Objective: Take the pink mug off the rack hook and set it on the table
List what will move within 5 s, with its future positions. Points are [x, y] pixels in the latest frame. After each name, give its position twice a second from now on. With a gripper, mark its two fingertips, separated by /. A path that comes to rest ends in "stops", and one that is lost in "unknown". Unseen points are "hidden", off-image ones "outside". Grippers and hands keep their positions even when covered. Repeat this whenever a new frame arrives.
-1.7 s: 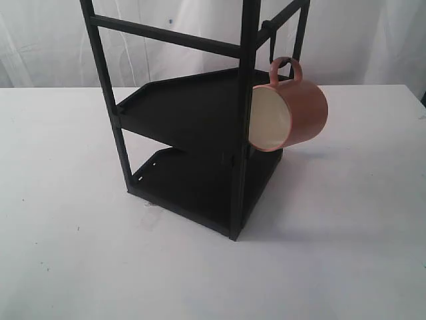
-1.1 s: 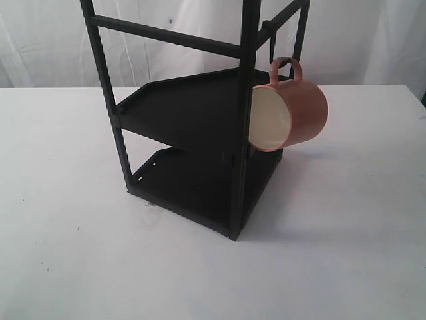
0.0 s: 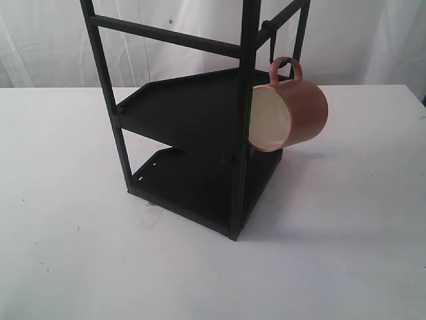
robot's right gripper: outside outside [390, 190]/[390, 190] outside outside [346, 132]/[346, 132] [293, 88]/[305, 87] [292, 110]/[336, 102] [288, 111]/[332, 106] [314, 105]/[351, 101] [315, 111]/[333, 110]

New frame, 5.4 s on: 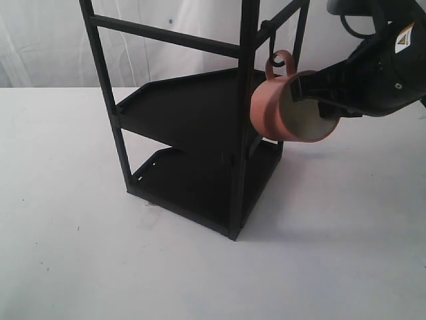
pink mug: [293, 105] [296, 95] [347, 96] [385, 129] [371, 184] [340, 202] [333, 203] [323, 204] [313, 205] [305, 205] [301, 203]
robot's right gripper: [322, 110]/[327, 109] [326, 102]/[332, 102] [371, 96]/[377, 96] outside [400, 177]/[405, 175] [375, 187]/[380, 185] [368, 187]/[373, 185] [338, 179]/[343, 178] [338, 192]/[342, 190] [330, 199]/[334, 197] [324, 191]/[328, 190]

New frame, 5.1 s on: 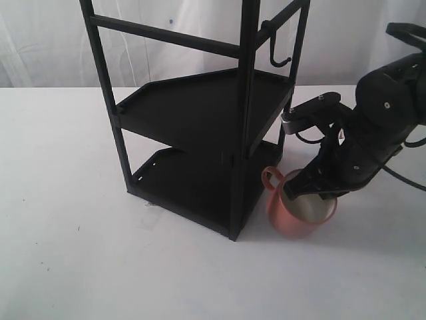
pink mug: [300, 203] [297, 207] [300, 213] stops
robot's right gripper: [323, 192]/[327, 191] [319, 199]/[322, 198] [321, 204]/[332, 200] [318, 197]/[337, 190] [364, 167]/[380, 163] [407, 119]/[407, 119] outside outside outside outside outside

